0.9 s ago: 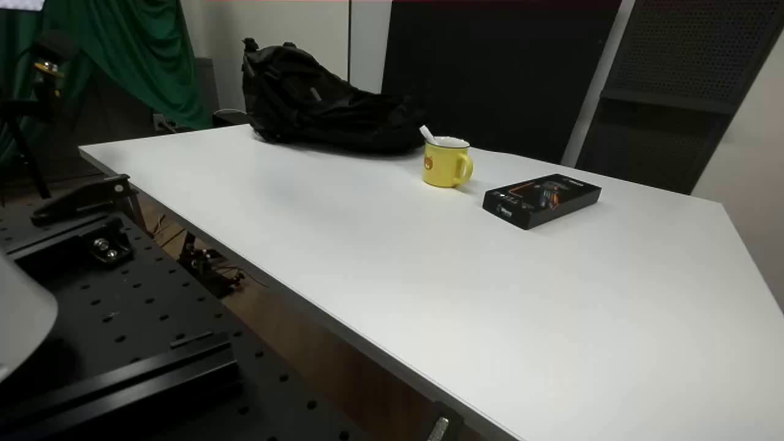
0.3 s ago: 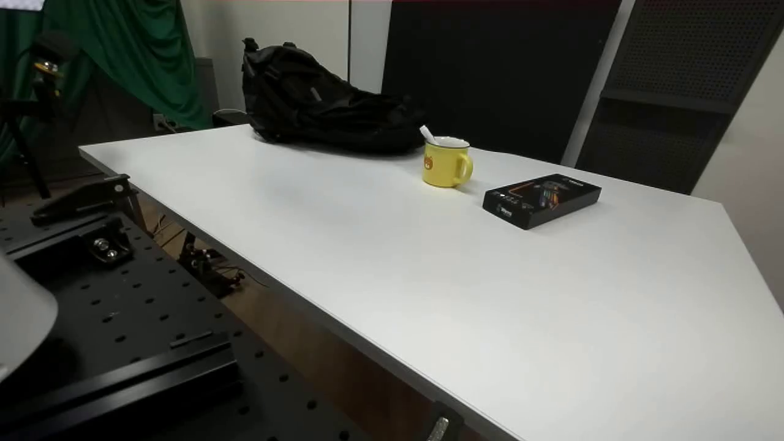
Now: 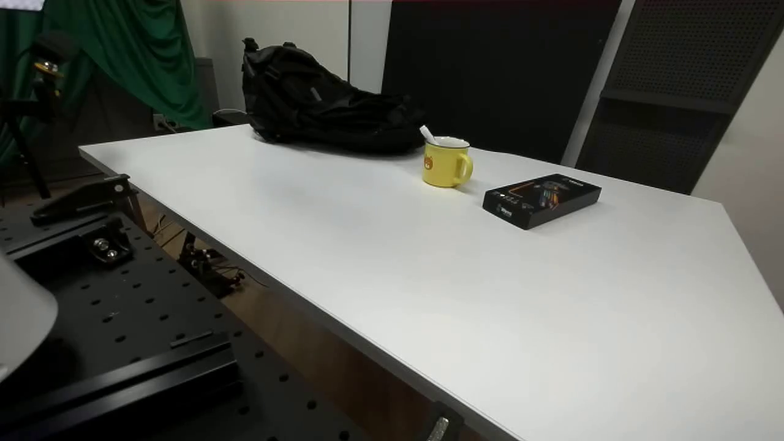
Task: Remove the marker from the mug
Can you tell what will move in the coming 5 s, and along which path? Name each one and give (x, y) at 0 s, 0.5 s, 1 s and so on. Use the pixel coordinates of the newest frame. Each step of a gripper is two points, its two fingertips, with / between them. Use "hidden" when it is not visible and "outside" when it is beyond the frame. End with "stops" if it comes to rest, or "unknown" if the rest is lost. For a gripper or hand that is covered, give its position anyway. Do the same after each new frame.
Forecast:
black two-finger gripper: outside outside outside outside outside outside (392, 20)/(446, 15) (396, 63)/(451, 51) (383, 100)/(435, 83) (393, 118)/(444, 96) (402, 137)/(448, 115)

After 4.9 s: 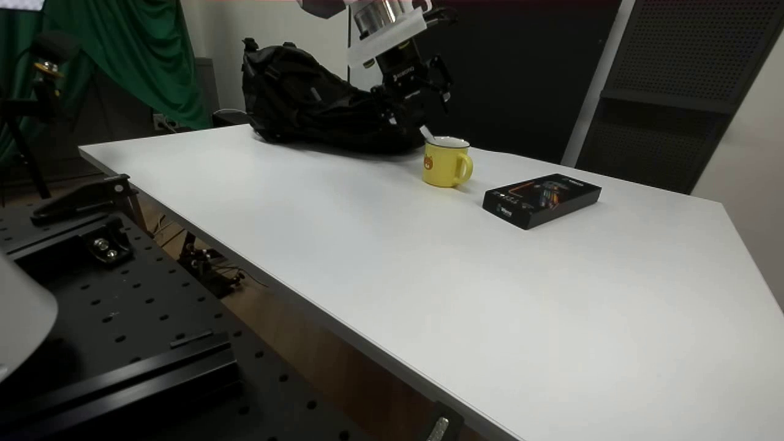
white marker with blue cap: (440, 152) (440, 152) (440, 152) (440, 152) (441, 151) (444, 149) (445, 138) (437, 108) (394, 81) (338, 118) (285, 155)
black two-finger gripper: (403, 136)/(448, 114) (399, 145)/(443, 122) (407, 138)/(450, 114) (413, 139)/(456, 113) (417, 136)/(452, 116) (424, 130)/(445, 118) (430, 116)/(437, 112) (423, 86)/(430, 83) (384, 51)/(393, 48) (333, 81)/(343, 81) (284, 115)/(296, 115)

